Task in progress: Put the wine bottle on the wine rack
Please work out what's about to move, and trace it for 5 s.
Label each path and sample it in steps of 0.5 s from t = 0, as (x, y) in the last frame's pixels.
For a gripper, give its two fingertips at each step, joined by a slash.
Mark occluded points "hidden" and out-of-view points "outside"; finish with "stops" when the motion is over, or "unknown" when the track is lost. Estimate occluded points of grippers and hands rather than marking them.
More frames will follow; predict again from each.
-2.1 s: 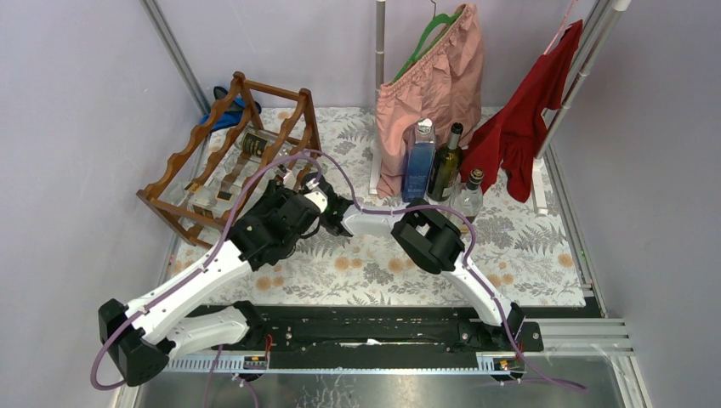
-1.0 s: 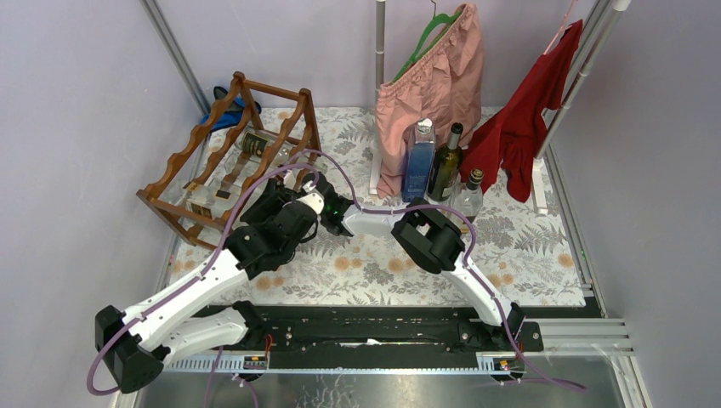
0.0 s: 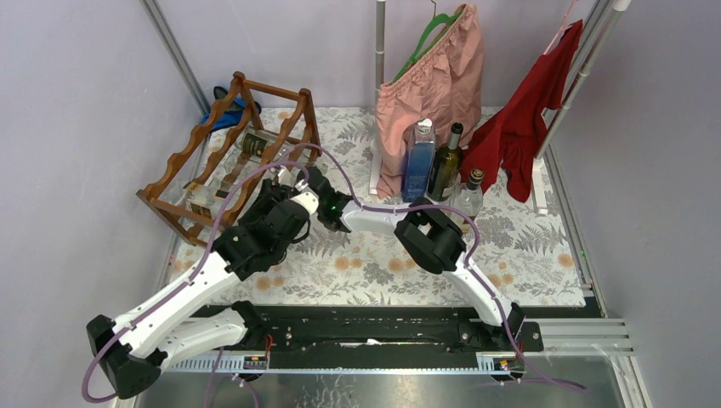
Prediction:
robot's left gripper: (253, 211)/(272, 227) (254, 211)/(276, 229) (231, 193)/(262, 209) (227, 188)/(260, 203) (224, 189)/(258, 203) (231, 182)/(265, 196) (239, 168)/(274, 182) (243, 160)/(278, 173) (241, 160)/(275, 173) (242, 160)/(276, 173) (251, 159)/(286, 174)
robot's right gripper: (240, 224)/(249, 229) (240, 225)/(250, 229) (240, 226)/(251, 229) (240, 230)/(251, 221) (240, 232)/(250, 218) (246, 232)/(255, 214) (262, 222)/(270, 210) (277, 239)/(280, 231) (270, 241)/(271, 239) (263, 237)/(264, 237) (284, 257)/(287, 248)

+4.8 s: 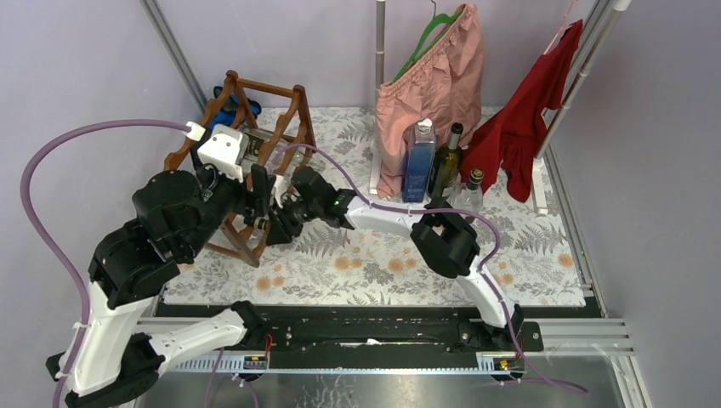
blue square glass bottle: (419, 162) (419, 162) (419, 162) (419, 162) (419, 162) (419, 162) (419, 162) (418, 163) (417, 164) (412, 177) (397, 196)
robot's left gripper: (246, 162)/(280, 175) (265, 139)/(306, 153) (283, 110)/(323, 122) (320, 136)/(356, 147) (322, 148)/(356, 158) (322, 148)/(356, 158) (322, 151)/(357, 161) (323, 160)/(356, 173) (330, 162)/(362, 179) (338, 166)/(367, 188) (345, 181)/(369, 208)
robot's right gripper: (267, 244)/(270, 238) (311, 230)/(310, 213) (373, 158)/(383, 124) (415, 134)/(439, 115) (410, 137)/(436, 123) (408, 138)/(435, 125) (405, 147)/(433, 137) (402, 154)/(428, 147) (402, 148)/(426, 143) (405, 150)/(425, 145) (397, 174)/(414, 172)

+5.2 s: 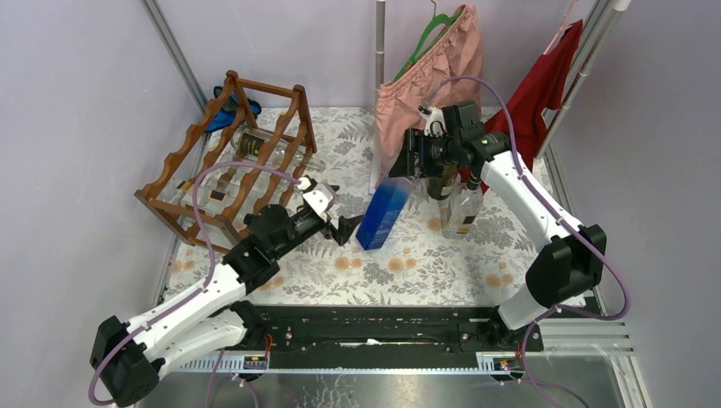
blue square glass bottle: (388, 205) (377, 203) (371, 204) (366, 207) (357, 205) (350, 209) (344, 212) (344, 211) (345, 211) (343, 210) (339, 208)
robot's left gripper: (342, 190)/(366, 216) (353, 193)/(377, 217) (361, 193)/(379, 214) (364, 195)/(379, 216) (357, 200)/(366, 220) (345, 217)/(348, 239) (346, 204)/(348, 227) (346, 202)/(347, 226) (347, 201)/(347, 225) (346, 191)/(351, 225) (345, 167)/(358, 203)
robot's right gripper: (390, 174)/(407, 175) (382, 170)/(397, 174) (378, 173)/(392, 177) (376, 173)/(389, 176) (374, 181)/(388, 180) (382, 196)/(390, 185) (376, 211)/(384, 207) (375, 207)/(382, 208) (377, 205)/(382, 207) (374, 204)/(378, 207) (369, 202)/(374, 206)

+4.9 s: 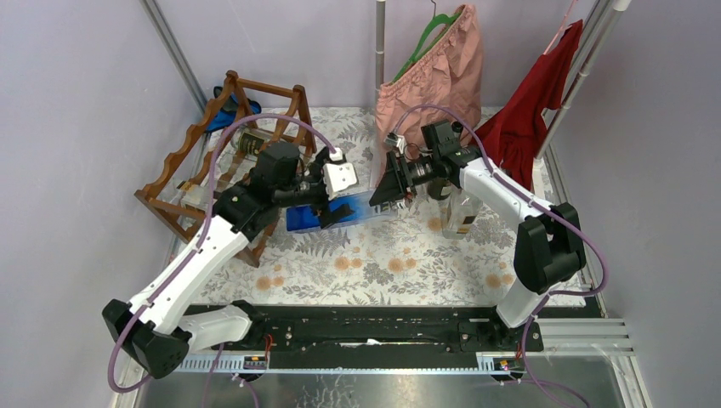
blue square glass bottle: (341, 210) (327, 204) (320, 190) (311, 190) (302, 190) (290, 190) (276, 188) (264, 185) (251, 181) (239, 177) (230, 174)
robot's left gripper: (346, 176)/(356, 212) (311, 125)/(340, 162) (294, 128)/(327, 161) (292, 129)/(325, 162) (289, 130)/(323, 162) stops
robot's right gripper: (370, 203)/(375, 208) (358, 203)/(362, 205) (347, 187)/(352, 191) (339, 191)/(345, 196) (330, 192)/(335, 197) (315, 190)/(320, 196) (301, 188)/(305, 195) (287, 186)/(289, 193) (278, 180)/(280, 188) (267, 182)/(269, 189) (260, 181)/(263, 188)

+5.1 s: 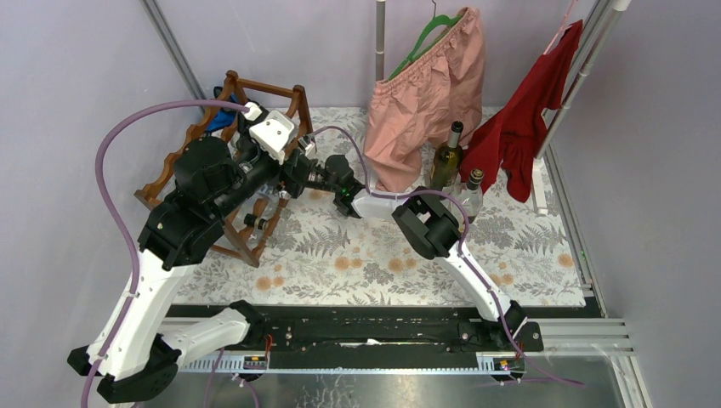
blue square glass bottle: (229, 174) (229, 174) (229, 174) (229, 174) (229, 174) (229, 174) (229, 174) (229, 174) (228, 174) (227, 174) (213, 169)
robot's left gripper: (284, 130)/(319, 159) (299, 165)/(323, 184) (303, 198)/(305, 199) (288, 194)/(288, 194) (292, 193)/(292, 193) (290, 195)/(291, 195) (290, 196)/(291, 196) (291, 196)/(291, 196) (293, 196)/(294, 196) (295, 196)/(295, 196) (273, 193)/(274, 193)
robot's right gripper: (259, 181)/(262, 188) (258, 182)/(262, 189) (258, 182)/(262, 189) (258, 182)/(262, 189) (258, 182)/(262, 189) (257, 182)/(262, 189) (257, 183)/(262, 188) (257, 183)/(263, 189) (260, 181)/(265, 191) (263, 181)/(269, 193) (272, 187)/(279, 200)

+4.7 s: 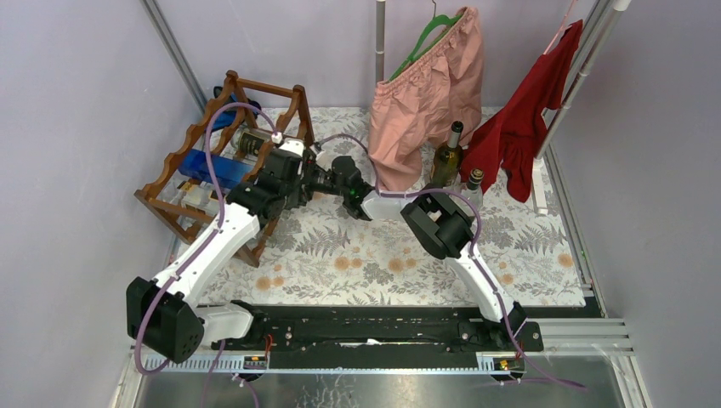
robot's left gripper: (286, 195)/(287, 195) (276, 194)/(279, 194) (269, 162)/(293, 164) (250, 129)/(288, 135) (238, 124)/(281, 131) (231, 107)/(275, 112) (248, 116)/(288, 119) (284, 122)/(316, 125) (300, 124)/(328, 128) (305, 129)/(331, 133) (312, 134)/(336, 135)
robot's right gripper: (268, 182)/(274, 195) (273, 186)/(280, 199) (273, 190)/(281, 200) (280, 204)/(291, 205) (290, 218)/(298, 205) (314, 223)/(313, 195) (365, 187)/(370, 152) (416, 148)/(437, 117) (445, 141)/(474, 124) (438, 141)/(464, 132) (439, 136)/(457, 130)

